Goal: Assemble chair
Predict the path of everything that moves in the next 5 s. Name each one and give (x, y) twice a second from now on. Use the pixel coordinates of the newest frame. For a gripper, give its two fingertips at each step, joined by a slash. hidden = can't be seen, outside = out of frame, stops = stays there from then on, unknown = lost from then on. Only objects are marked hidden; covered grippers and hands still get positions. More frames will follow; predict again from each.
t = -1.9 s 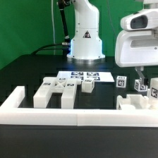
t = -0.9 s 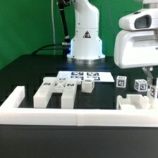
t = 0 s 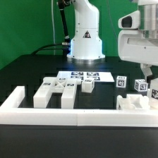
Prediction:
gripper: (152, 83)/outside (154, 83)/outside (149, 81)/outside (145, 82)/outside (146, 84)/outside (147, 86)/outside (155, 85)/outside (153, 85)/outside (152, 84)/outside (153, 84)/outside (148, 82)/outside

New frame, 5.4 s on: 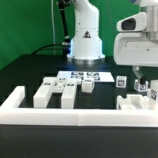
gripper: (145, 84)/outside (146, 87)/outside (152, 87)/outside (153, 86)/outside (153, 86)/outside (155, 85)/outside (152, 84)/outside (148, 85)/outside (146, 86)/outside (146, 88)/outside (153, 88)/outside

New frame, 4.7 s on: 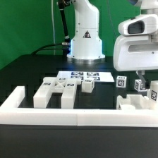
white chair leg: (156, 95) (157, 95) (157, 95) (156, 95) (156, 95) (156, 95) (156, 95) (155, 95) (154, 95) (150, 95) (149, 95)
white chair seat: (138, 104) (138, 104) (138, 104) (138, 103) (138, 104) (138, 104) (138, 104) (137, 104) (136, 103) (134, 103) (134, 103)
gripper: (148, 88)/outside (153, 87)/outside (153, 87)/outside (154, 86)/outside (151, 84)/outside (148, 87)/outside (146, 89)/outside (152, 88)/outside (152, 88)/outside (144, 86)/(157, 88) (135, 81)/outside

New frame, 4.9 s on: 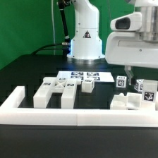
gripper: (137, 84)/outside (126, 73)/(155, 75) (123, 71)/(151, 73) (89, 71)/(113, 72) (85, 72)/(108, 74) (77, 74)/(100, 75) (76, 75)/(97, 77) (77, 75)/(99, 76) (76, 77)/(98, 78) (79, 78)/(100, 79) (79, 81)/(100, 82)

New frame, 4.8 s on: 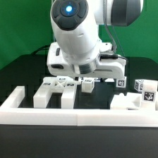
white chair leg: (88, 85) (88, 85) (88, 85) (88, 85) (88, 85) (88, 85) (88, 85) (89, 85) (91, 77) (92, 70) (92, 67)
white chair backrest: (57, 91) (57, 91) (57, 91) (57, 91) (57, 91) (54, 91) stops
gripper: (79, 80)/(100, 80) (79, 81)/(100, 82) (81, 81)/(102, 82) (81, 82)/(103, 83) (82, 84)/(103, 85) (79, 84)/(101, 86) (83, 85)/(94, 86) (84, 85)/(93, 86) (85, 79)/(95, 79) (86, 66)/(97, 66) (86, 66)/(98, 66)

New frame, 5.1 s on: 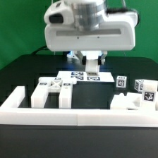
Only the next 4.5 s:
white chair leg: (93, 66) (94, 69) (97, 72) (108, 71) (115, 72) (118, 74) (120, 76) (120, 79) (119, 81) (118, 83)
gripper: (86, 63)/(98, 63) (87, 63)/(99, 62) (89, 61)/(102, 61) (95, 61)/(108, 61) (105, 60)/(118, 60) (113, 59)/(127, 59) (115, 61)/(129, 61) (115, 64)/(128, 64) (114, 67)/(127, 68) (112, 69)/(125, 69)

